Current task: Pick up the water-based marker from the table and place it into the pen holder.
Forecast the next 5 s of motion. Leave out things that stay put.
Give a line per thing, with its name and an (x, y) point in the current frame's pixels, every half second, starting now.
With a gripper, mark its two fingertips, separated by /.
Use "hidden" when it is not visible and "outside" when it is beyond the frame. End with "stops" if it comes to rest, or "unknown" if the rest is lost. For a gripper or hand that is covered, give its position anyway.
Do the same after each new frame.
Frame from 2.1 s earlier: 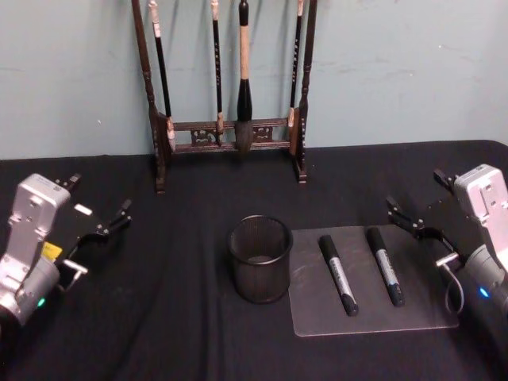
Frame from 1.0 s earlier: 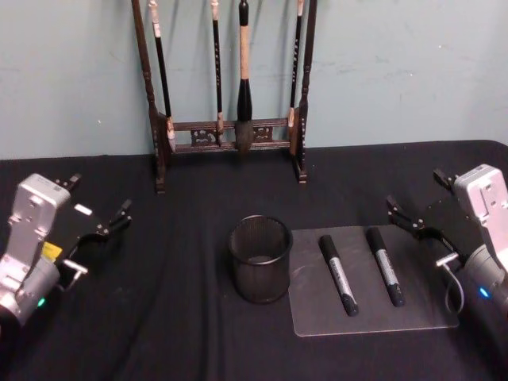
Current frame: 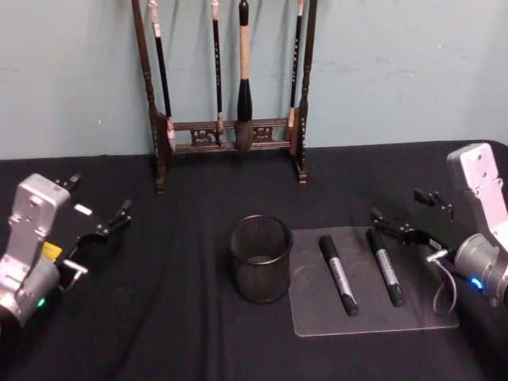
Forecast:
black marker with white label: (385, 266) (385, 266) (385, 266) (385, 266) (386, 265) (390, 244) (385, 194) (342, 151) (270, 154) (236, 184) (244, 217)
robot's right gripper: (377, 216)/(418, 197) (370, 248)/(410, 229) (367, 262)/(406, 244) (367, 267)/(406, 248) (374, 262)/(397, 251) (383, 254)/(391, 250) (383, 182)/(392, 177) (333, 138)/(341, 132) (250, 156)/(257, 149) (227, 187)/(234, 181) (229, 201)/(235, 194)

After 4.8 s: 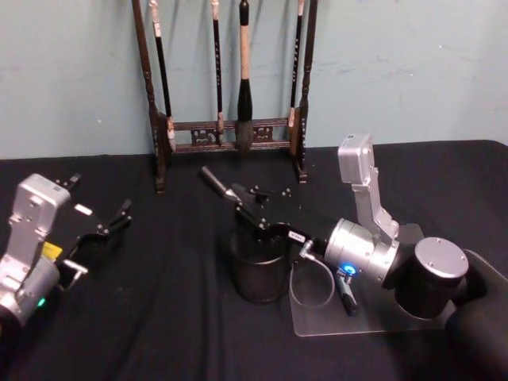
black marker with white label: (235, 199) (256, 244) (249, 250) stops
robot's right gripper: (228, 199)/(234, 192) (225, 202)/(236, 191) (217, 210)/(243, 183) (223, 197)/(253, 167) (281, 162)/(318, 136) (327, 188)/(365, 164) (332, 233)/(368, 210) (323, 263)/(359, 240) (318, 271)/(353, 248) stops

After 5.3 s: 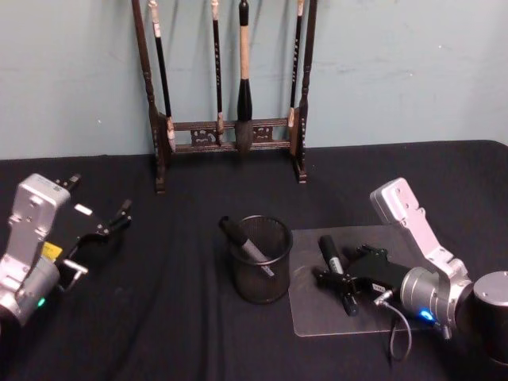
black marker with white label: (338, 275) (341, 270) (346, 244) (351, 218) (338, 182) (314, 154) (276, 159) (249, 170) (239, 190) (238, 200) (257, 232)
robot's right gripper: (320, 272)/(348, 252) (331, 265)/(340, 258) (333, 260)/(341, 255) (340, 214)/(349, 209) (336, 171)/(345, 165) (306, 150)/(314, 144) (269, 151)/(277, 145) (235, 168)/(242, 162) (229, 189)/(236, 183) (229, 198)/(237, 192) (224, 200)/(239, 187)

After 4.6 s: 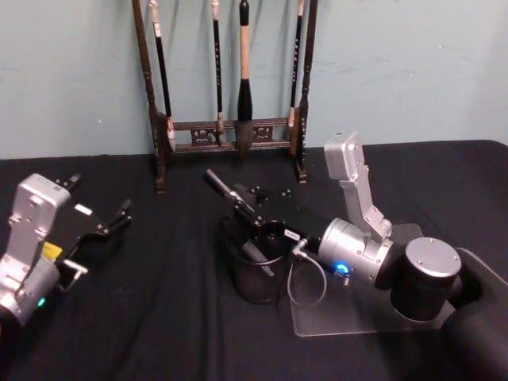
black marker with white label: (238, 201) (261, 240) stops
robot's right gripper: (229, 198)/(236, 192) (222, 201)/(240, 186) (216, 208)/(248, 181) (223, 191)/(256, 164) (265, 158)/(301, 134) (313, 165)/(352, 145) (329, 202)/(368, 185) (331, 217)/(369, 201) stops

